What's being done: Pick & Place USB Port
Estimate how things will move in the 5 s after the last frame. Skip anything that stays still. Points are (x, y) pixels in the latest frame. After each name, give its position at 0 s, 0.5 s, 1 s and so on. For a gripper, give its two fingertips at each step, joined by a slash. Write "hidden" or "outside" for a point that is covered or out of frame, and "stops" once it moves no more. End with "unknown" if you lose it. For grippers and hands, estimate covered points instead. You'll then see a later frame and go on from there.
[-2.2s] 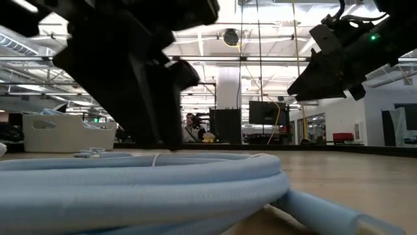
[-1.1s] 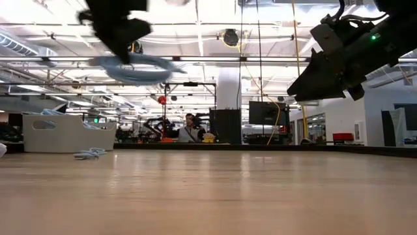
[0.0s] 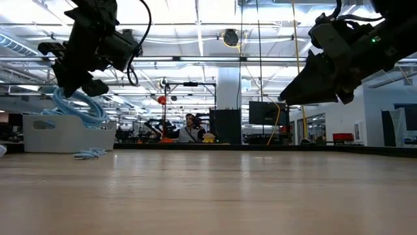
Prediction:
large coiled blue cable: (78, 110) (70, 117) (66, 120) stops
thin light blue USB cable: (91, 154) (91, 154) (91, 154) (91, 154) (90, 154) (90, 154) (90, 154) (135, 111) (192, 24) (206, 16) (173, 16)
robot's left gripper: (60, 91)/(62, 93) (45, 109)/(48, 112) (47, 109)/(54, 117) (56, 98)/(68, 113) (92, 114)/(97, 115) (68, 123)/(82, 124) (77, 153)/(91, 159) (116, 154)/(116, 154) (192, 17)/(192, 17) (213, 15)/(214, 15) (172, 3)/(172, 3)
robot's right gripper: (284, 94)/(289, 100) (284, 94)/(289, 100) (284, 94)/(289, 100) (284, 94)/(289, 100) (284, 94)/(289, 100) (284, 94)/(290, 100) (284, 94)/(290, 100) (285, 94)/(290, 100) (280, 2)/(279, 20) outside outside

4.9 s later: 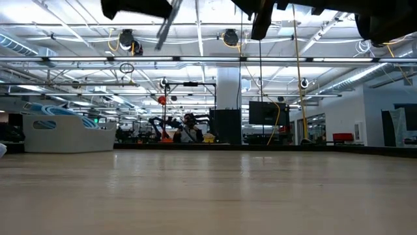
thin light blue USB cable: (171, 16) (180, 16) (180, 9) (237, 21) (383, 63) hidden hidden hidden hidden hidden hidden
robot's left gripper: (175, 16)/(175, 16) (180, 2)/(180, 2) outside (112, 14)/(106, 6) (71, 13)/(66, 9) (69, 69)/(66, 67) (71, 65)/(67, 63) (83, 51)/(81, 48) stops
robot's right gripper: outside outside outside (216, 3)/(216, 4) (348, 49)/(348, 49) outside outside outside outside outside outside

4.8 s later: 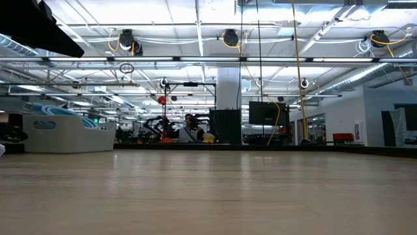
robot's left gripper: (82, 52)/(79, 49) (90, 47)/(87, 45) outside outside (67, 16)/(67, 16) (66, 19)/(66, 19) (82, 39)/(82, 39) (121, 79)/(121, 79) (121, 122)/(121, 122) (105, 141)/(105, 141) (106, 141)/(106, 141)
robot's right gripper: outside outside outside (339, 26)/(339, 26) (344, 17)/(344, 17) stops

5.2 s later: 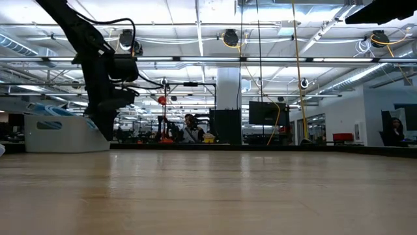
robot's left gripper: (110, 140)/(110, 140) (158, 84)/(158, 84) (139, 19)/(139, 19) (106, 61)/(106, 61) (102, 68)/(102, 68) (103, 97)/(103, 97) (104, 102)/(103, 102) (106, 97)/(105, 96) (106, 96)/(105, 96) (105, 101)/(104, 101) (104, 102)/(103, 102)
robot's right gripper: (345, 17)/(345, 17) (350, 14)/(350, 14) (367, 63)/(367, 63) (369, 76)/(369, 76) (367, 79)/(367, 79) (350, 105)/(350, 105) (348, 99)/(348, 99) (346, 96)/(346, 96) (331, 109)/(331, 109) (320, 115)/(320, 115) (316, 118)/(316, 118)

